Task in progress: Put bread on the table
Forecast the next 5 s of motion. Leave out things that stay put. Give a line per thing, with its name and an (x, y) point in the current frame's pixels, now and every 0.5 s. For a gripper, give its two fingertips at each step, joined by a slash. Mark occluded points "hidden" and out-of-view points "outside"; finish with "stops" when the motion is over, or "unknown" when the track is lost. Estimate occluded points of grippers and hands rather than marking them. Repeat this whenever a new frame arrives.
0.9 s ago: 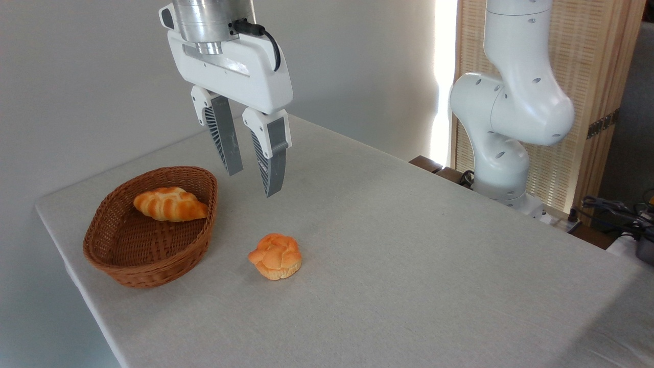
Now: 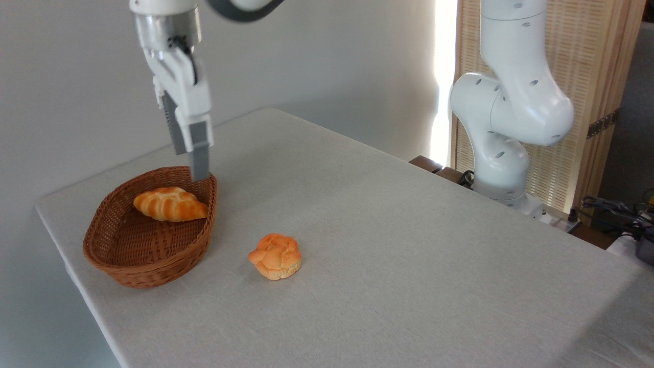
striped croissant bread: (170, 204) (168, 206) (167, 207) (165, 207) (165, 206) (160, 203) (184, 184) (216, 177) (252, 192) (280, 204) (281, 204)
robot gripper: (182, 153)/(201, 180) (180, 170)/(193, 194) (177, 187)/(185, 208) (176, 201)/(178, 219) (175, 203)/(177, 216) (171, 202)/(172, 211) (191, 181)/(194, 189) (217, 168)/(223, 177) (240, 175)/(248, 187) (255, 179)/(268, 195) (242, 177)/(265, 197)

